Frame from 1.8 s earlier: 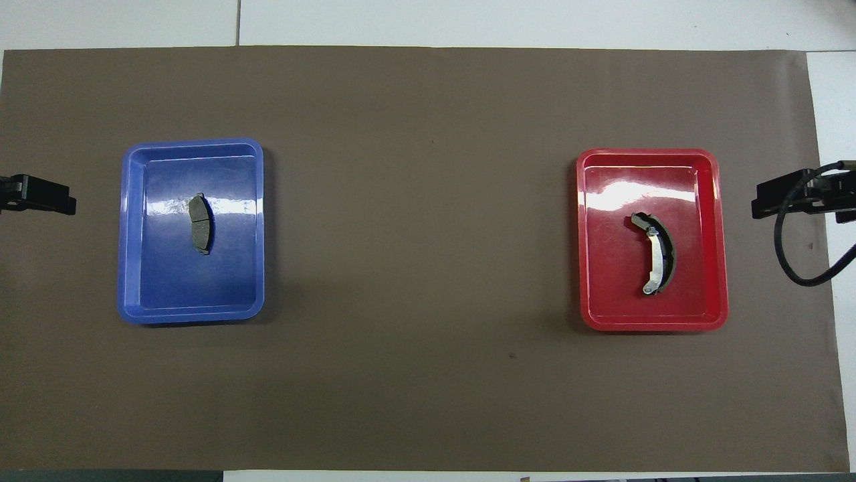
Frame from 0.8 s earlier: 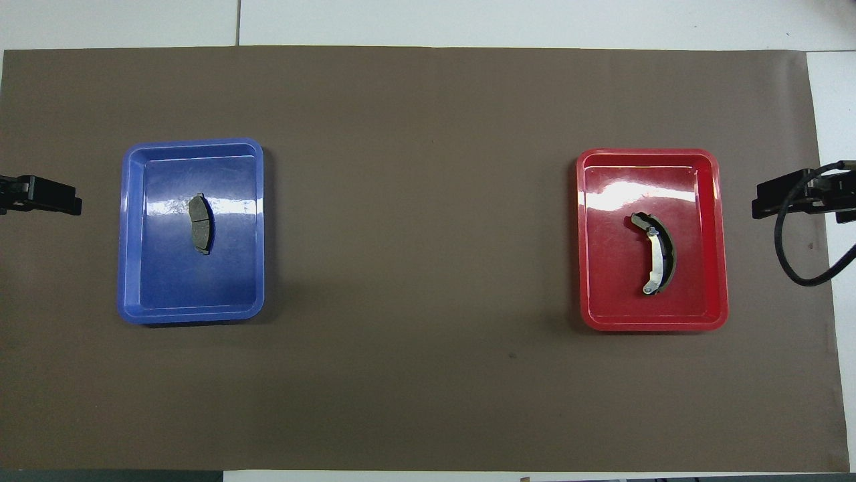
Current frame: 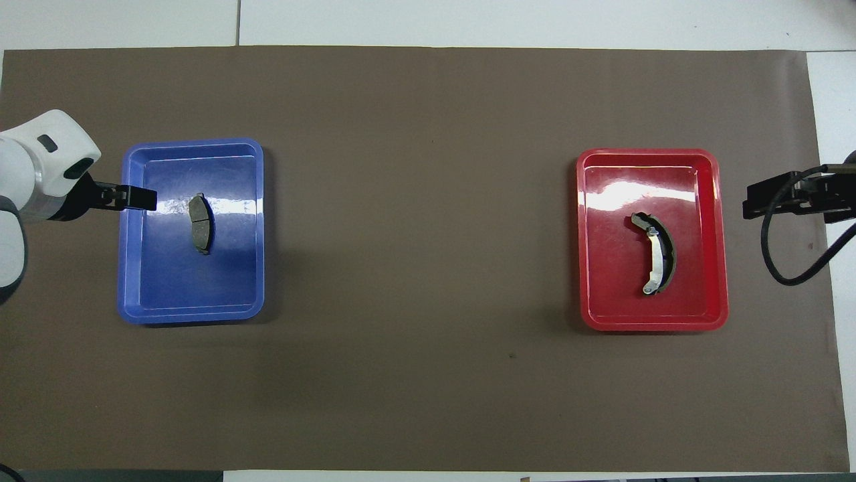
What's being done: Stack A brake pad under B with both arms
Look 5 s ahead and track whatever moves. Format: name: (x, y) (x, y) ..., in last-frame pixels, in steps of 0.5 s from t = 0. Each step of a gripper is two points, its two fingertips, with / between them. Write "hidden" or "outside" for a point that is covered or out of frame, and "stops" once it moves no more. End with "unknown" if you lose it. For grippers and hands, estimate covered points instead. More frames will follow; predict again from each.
small dark brake pad: (201, 224) (201, 224) (201, 224) (200, 225) (214, 220) (337, 238) hidden hidden (397, 256) stops
curved silver and black brake shoe: (655, 252) (655, 252) (655, 252) (655, 252) (655, 252) (655, 252) (651, 252) (653, 243) (608, 235) (534, 235) hidden
robot's left gripper: (148, 201)/(89, 199) (196, 208)/(147, 209) (212, 220)/(170, 223) (209, 225)/(191, 226) (220, 219)/(200, 220) (339, 234)/(319, 236) (399, 252)/(381, 253) (412, 255)/(386, 256) (398, 235)/(350, 239) (285, 206)/(231, 207) (151, 194)/(91, 192)
robot's right gripper: (829, 213)/(751, 210) (754, 231)/(692, 234) (694, 237)/(645, 245) (683, 246)/(637, 254) (679, 247)/(635, 256) (677, 248)/(638, 255) (666, 246)/(645, 249) (670, 237)/(649, 240) (639, 230)/(617, 232) (549, 232)/(526, 233) (466, 232)/(444, 233)

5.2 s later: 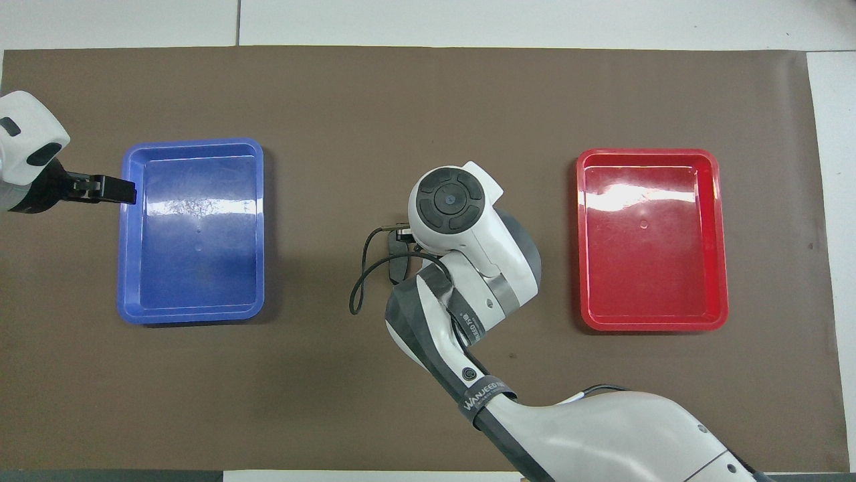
robot's left gripper: (127, 195)/(64, 193) (65, 202)/outside (50, 210)/outside (51, 209)/outside (56, 210)/outside stops
robot's right gripper: (450, 236)/(428, 237) (426, 245)/(405, 247) (421, 249)/(400, 250) (420, 251)/(399, 253) (418, 253)/(396, 255) (432, 252)/(386, 255) (512, 206)/(458, 198) (647, 184)/(586, 175) (770, 214)/(702, 205) (834, 220)/(758, 214) (837, 214)/(758, 208)

